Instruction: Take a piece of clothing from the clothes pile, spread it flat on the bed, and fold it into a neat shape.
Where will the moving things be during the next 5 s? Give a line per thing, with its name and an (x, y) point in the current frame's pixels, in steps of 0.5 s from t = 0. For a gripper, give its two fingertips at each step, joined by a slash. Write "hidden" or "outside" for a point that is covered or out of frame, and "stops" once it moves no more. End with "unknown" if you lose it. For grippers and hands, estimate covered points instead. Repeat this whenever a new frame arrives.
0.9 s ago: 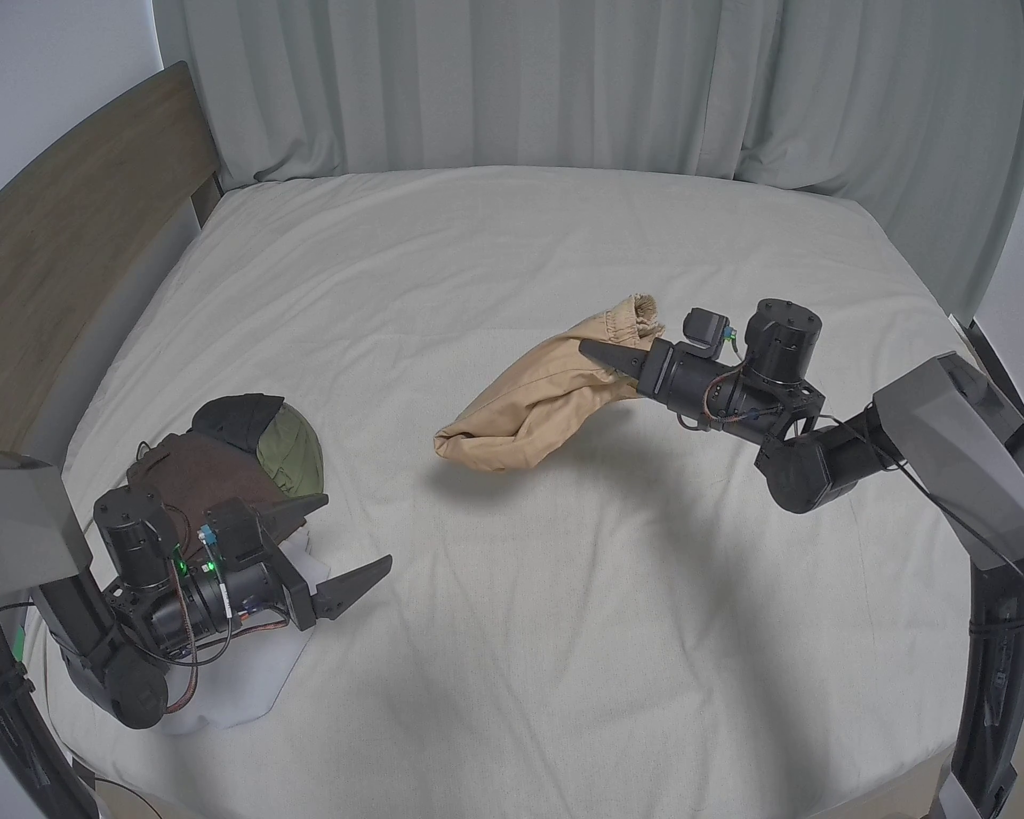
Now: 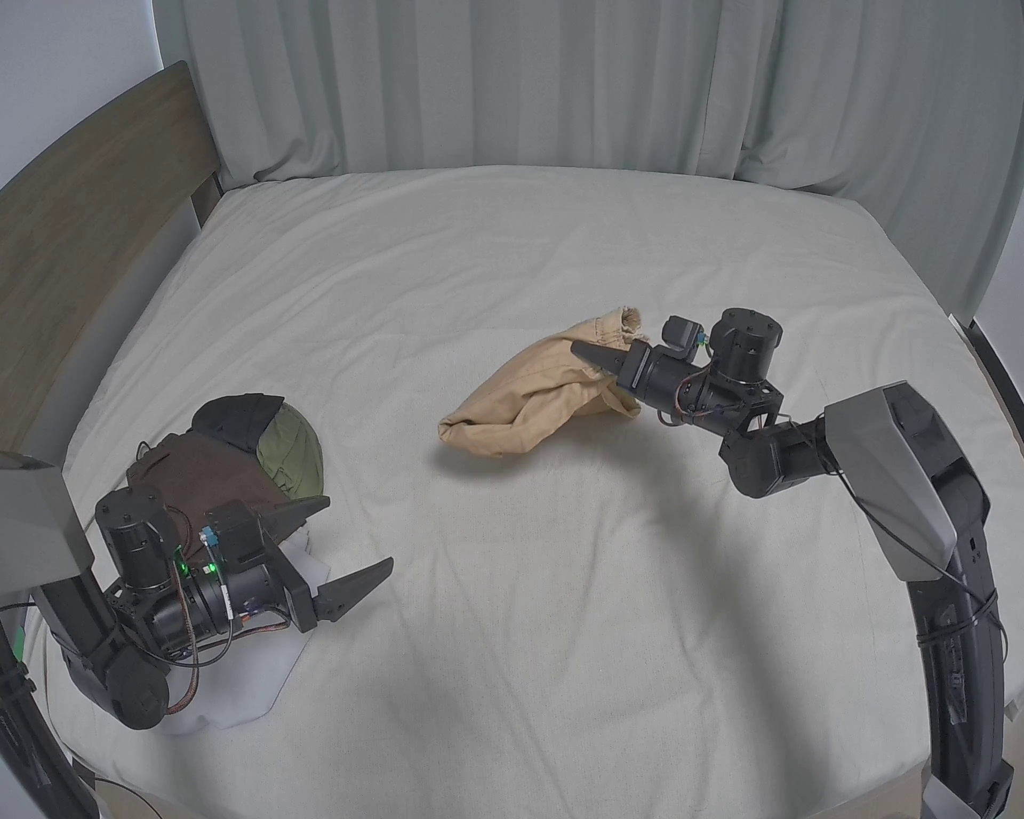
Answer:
tan shorts: (544, 389) (544, 427) (547, 446) (550, 451) (553, 456) stops
robot's left gripper: (330, 504)/(390, 564) (330, 504)/(390, 564) (329, 502)/(389, 563) (329, 502)/(390, 563) (329, 501)/(390, 561) (329, 500)/(389, 560) (328, 500)/(389, 560) (329, 501)/(389, 562) (328, 489)/(390, 554) (347, 464)/(415, 550) (291, 513)/(361, 639)
robot's right gripper: (576, 347)/(581, 350) (585, 412)/(591, 415) (593, 457)/(600, 458) (584, 461)/(613, 469) (630, 430)/(663, 442) (620, 399)/(654, 411) (590, 413)/(627, 423) (586, 437)/(623, 445) (589, 411)/(631, 412) (655, 457)/(706, 422) (801, 427)/(851, 382)

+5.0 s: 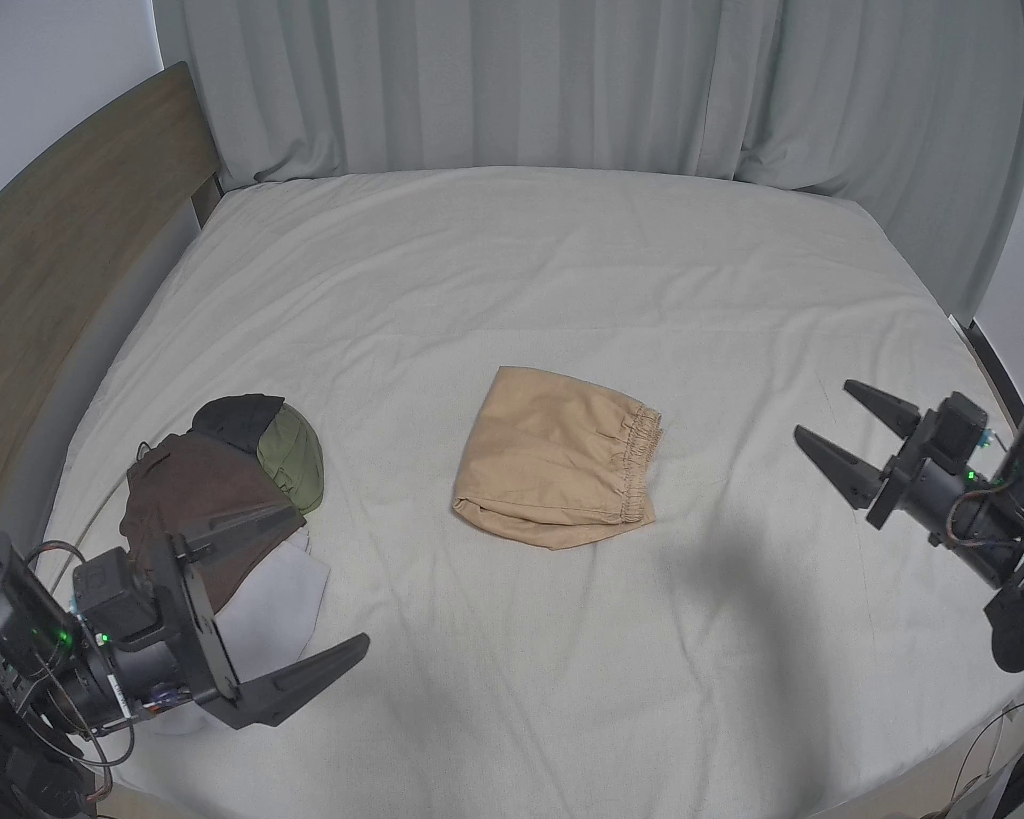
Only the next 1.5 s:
robot's left gripper: (291, 513)/(361, 639) (183, 525)/(260, 637) (90, 628)/(171, 731) (66, 679)/(151, 753)
robot's right gripper: (801, 427)/(851, 382) (943, 444)/(983, 380) (1004, 607)/outside (968, 678)/(1020, 638)

